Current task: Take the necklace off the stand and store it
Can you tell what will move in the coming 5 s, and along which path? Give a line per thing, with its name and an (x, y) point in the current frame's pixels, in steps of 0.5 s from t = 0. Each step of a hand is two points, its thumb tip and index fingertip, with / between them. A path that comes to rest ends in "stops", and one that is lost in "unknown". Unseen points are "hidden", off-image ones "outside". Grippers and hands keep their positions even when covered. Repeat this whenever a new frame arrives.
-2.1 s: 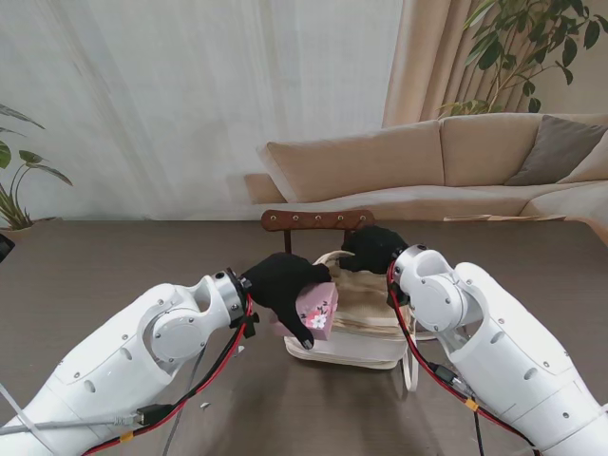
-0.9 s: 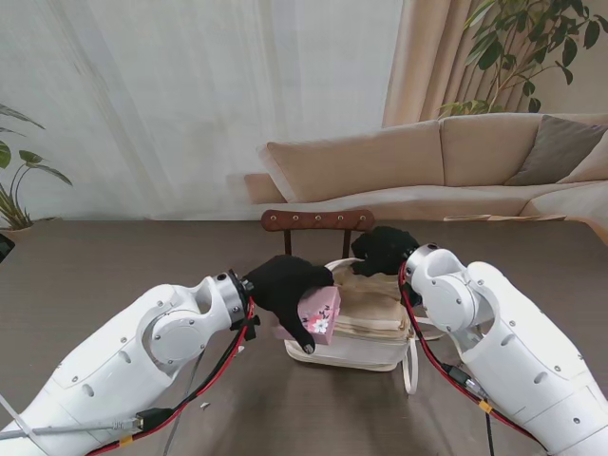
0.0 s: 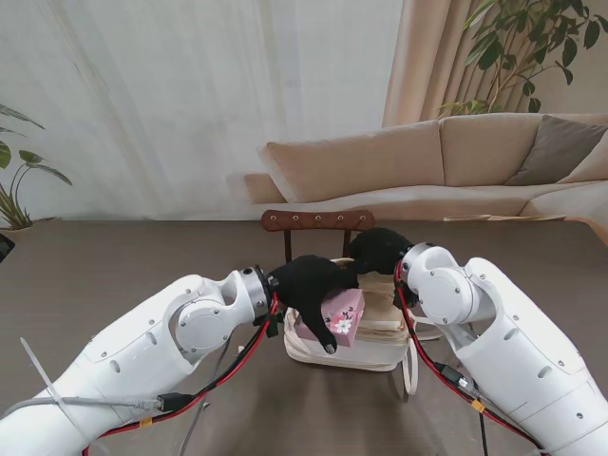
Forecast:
pink floral box: (331, 316) (332, 313) (332, 312) (328, 310) (326, 310) (327, 303) (328, 304) (329, 307) (330, 311) (333, 312) (336, 314)
left hand: (332, 351)/(357, 282) (334, 346)/(361, 275) (335, 346)/(362, 274) (331, 345)/(352, 280) (329, 345)/(349, 278) (331, 339)/(349, 272) (330, 342)/(351, 273) (328, 346)/(351, 276) (327, 350)/(351, 278) (331, 349)/(355, 281) (335, 349)/(358, 285)
right hand: (346, 268)/(350, 251) (351, 273)/(349, 256) (354, 273)/(352, 256) (360, 275)/(361, 257) (367, 272)/(368, 254) (363, 275)/(363, 255) (367, 272)/(368, 253) (367, 267)/(369, 250) stops

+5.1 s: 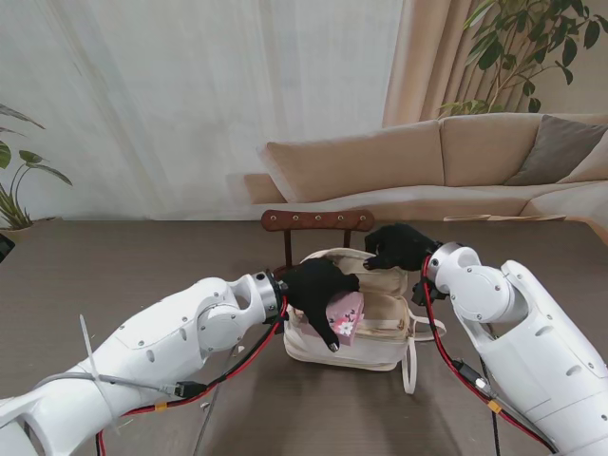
pink floral box: (336, 314) (343, 313) (346, 310) (349, 313) (353, 312) (352, 312) (352, 313) (350, 319) (343, 325) (343, 330) (343, 331)
white zippered bag: (349, 313) (348, 313) (348, 313) (348, 314) (348, 315) (348, 316) (347, 322) (347, 326) stops
left hand: (335, 349)/(358, 285) (338, 345)/(365, 289) (343, 341)/(370, 286) (346, 341)/(371, 292) (346, 333)/(368, 300) (344, 332)/(362, 307) (313, 307)/(323, 280) (294, 308)/(301, 284) (288, 316)/(294, 294) (277, 325)/(283, 300) (266, 336)/(280, 303)
right hand: (365, 264)/(368, 247) (365, 267)/(367, 249) (365, 270)/(367, 252) (365, 272)/(366, 254) (363, 274)/(365, 256) (363, 276)/(365, 257) (363, 288)/(363, 270) (366, 302)/(364, 283) (346, 301)/(347, 289) (333, 307)/(334, 295) (332, 321)/(328, 307)

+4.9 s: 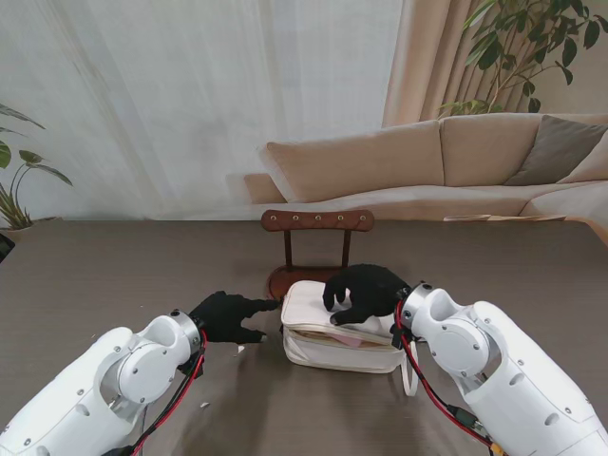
left hand: (265, 338)/(279, 304) (272, 326)/(285, 296) (278, 313)/(290, 288) (279, 315)/(284, 299) (276, 323)/(279, 310) (270, 337)/(273, 321) (267, 349)/(270, 332) (267, 361)/(272, 341) (278, 373)/(284, 352) (295, 373)/(300, 350) (302, 372)/(307, 349)
right hand: (333, 320)/(328, 307) (332, 323)/(327, 310) (331, 325)/(327, 313) (333, 330)/(323, 313) (336, 335)/(321, 313) (339, 341)/(320, 313) (341, 341)/(321, 312) (340, 333)/(322, 311) (338, 330)/(322, 312) stops

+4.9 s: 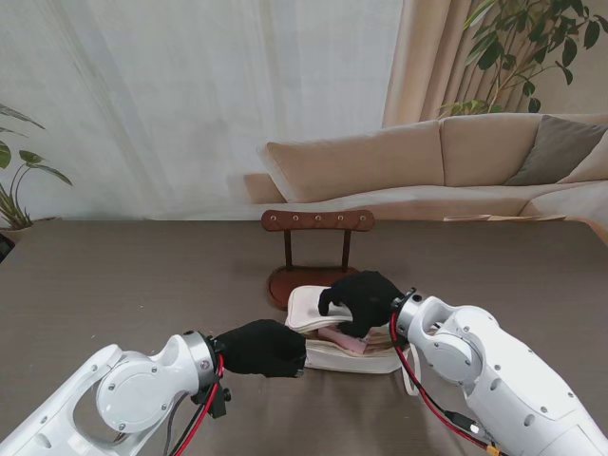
pink floral box: (344, 333) (344, 333) (344, 333) (345, 333) (346, 333) (346, 332) (346, 332) (344, 335) (320, 349) (290, 361) (283, 365)
white zippered bag: (348, 330) (348, 330) (349, 330) (350, 330) (350, 329) (349, 328) (349, 328) (347, 329) (325, 342) (297, 355) (292, 358)
left hand: (301, 372)/(306, 349) (305, 370)/(310, 349) (317, 369)/(321, 349) (329, 366)/(333, 345) (325, 370)/(330, 349) (317, 374)/(322, 355) (311, 374)/(317, 356) (308, 375)/(314, 356) (293, 377)/(298, 357) (262, 376)/(268, 356) (254, 367)/(259, 349)
right hand: (338, 327)/(323, 313) (348, 333)/(334, 316) (356, 336)/(341, 318) (355, 331)/(341, 316) (355, 333)/(340, 313) (367, 306)/(363, 288) (380, 298)/(385, 284) (382, 311)/(392, 293) (357, 332)/(365, 313) (327, 358)/(335, 334) (323, 355)/(326, 333)

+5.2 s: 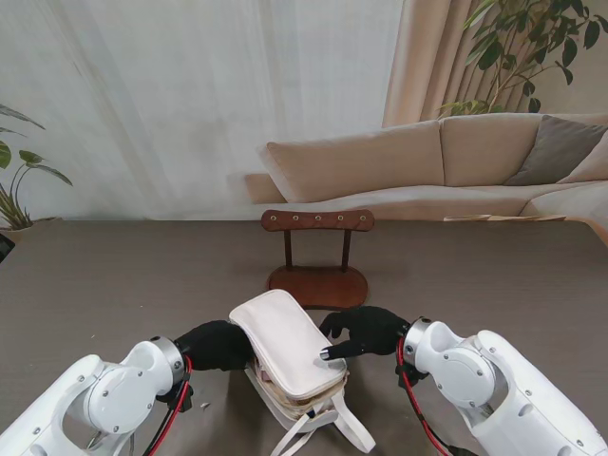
left hand: (251, 364)/(256, 347) (245, 365)/(249, 346) (238, 365)/(242, 345) (230, 363)/(234, 343) (216, 369)/(220, 345) (228, 384)/(234, 358) (256, 383)/(259, 359) (270, 391)/(275, 366) (271, 414)/(275, 388) (281, 434)/(285, 405) (295, 439)/(300, 408)
right hand: (322, 354)/(322, 333) (301, 355)/(294, 327) (281, 357)/(267, 325) (274, 371)/(258, 338) (277, 373)/(261, 344) (279, 367)/(264, 340) (277, 364)/(263, 338) (275, 359)/(262, 337) (270, 355)/(258, 336) (267, 353)/(257, 336) (266, 351)/(257, 336)

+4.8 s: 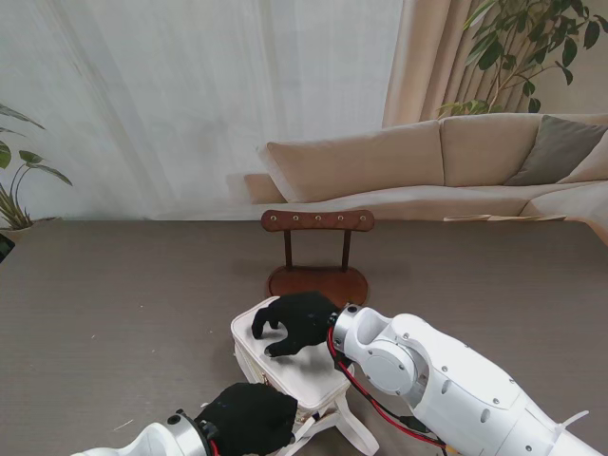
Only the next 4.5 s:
white zippered bag: (292, 363) (292, 363) (292, 362) (291, 361) (291, 361) (290, 361) (280, 362) (265, 363) (249, 363) (243, 363)
left hand: (292, 440)/(296, 408) (302, 436)/(307, 407) (306, 430)/(310, 403) (298, 423)/(303, 401) (286, 419)/(295, 403) (276, 415)/(290, 405) (258, 408)/(272, 396) (234, 399)/(245, 379) (210, 384)/(221, 361) (198, 376)/(209, 353)
right hand: (266, 351)/(257, 336) (267, 351)/(257, 335) (267, 350)/(258, 329) (284, 337)/(277, 314) (318, 340)/(317, 321) (328, 360)/(331, 338) (314, 374)/(321, 350) (290, 386)/(298, 359) (268, 397)/(276, 372) (268, 384)/(272, 368)

